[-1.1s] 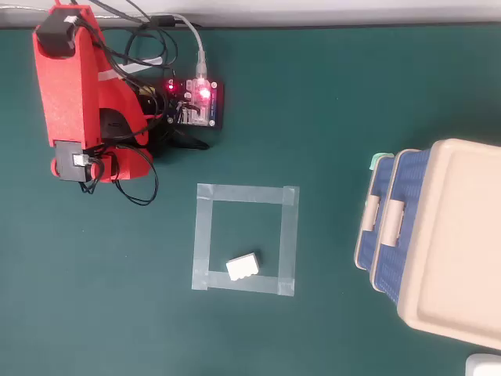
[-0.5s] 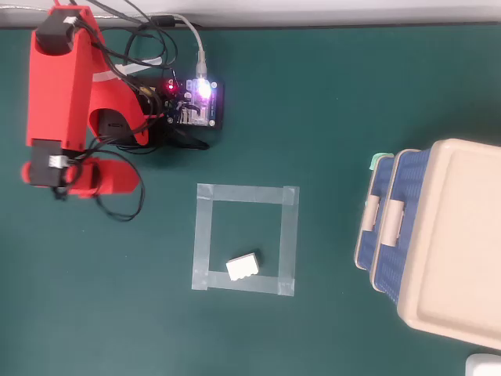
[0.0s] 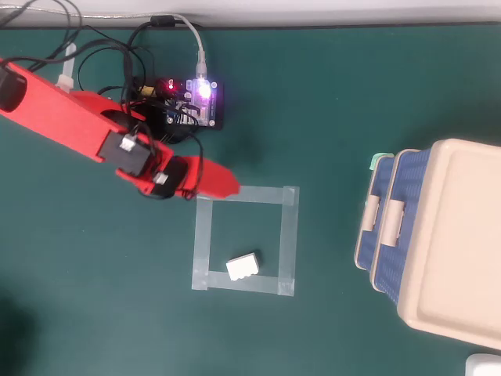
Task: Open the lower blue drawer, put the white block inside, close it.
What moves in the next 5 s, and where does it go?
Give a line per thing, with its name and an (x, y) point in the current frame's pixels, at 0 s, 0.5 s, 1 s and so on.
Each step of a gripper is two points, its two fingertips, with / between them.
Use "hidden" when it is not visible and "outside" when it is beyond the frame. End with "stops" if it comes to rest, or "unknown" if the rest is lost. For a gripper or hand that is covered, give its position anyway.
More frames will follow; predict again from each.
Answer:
white block: (243, 266) (243, 266) (243, 266) (243, 266) (243, 266) (243, 266) (243, 266) (243, 266) (239, 260) (265, 244) (336, 218)
blue drawer with beige handle: (417, 220) (417, 220) (417, 220) (411, 219) (381, 215) (351, 210) (344, 209) stops
gripper: (209, 192)/(227, 191) (319, 207)/(329, 203) (361, 215)/(370, 211) (375, 205)/(380, 203) (370, 208)/(373, 208) (292, 198)/(294, 198) (228, 201)/(244, 211) (229, 253)/(241, 273) (237, 256)/(248, 275) (232, 264)/(238, 274) (335, 221)/(346, 229)

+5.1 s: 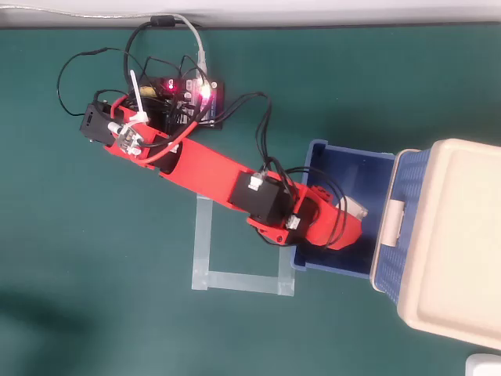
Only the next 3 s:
white block: (351, 212) (343, 219) hidden hidden hidden hidden hidden
blue drawer with beige handle: (344, 209) (344, 209) (382, 215) (413, 219) (417, 220) stops
gripper: (336, 220)/(347, 228) (266, 190)/(290, 205) (268, 204)/(292, 208) (333, 218)/(359, 221) (119, 181)/(145, 183) (128, 162)/(150, 161) (128, 162)/(150, 160)

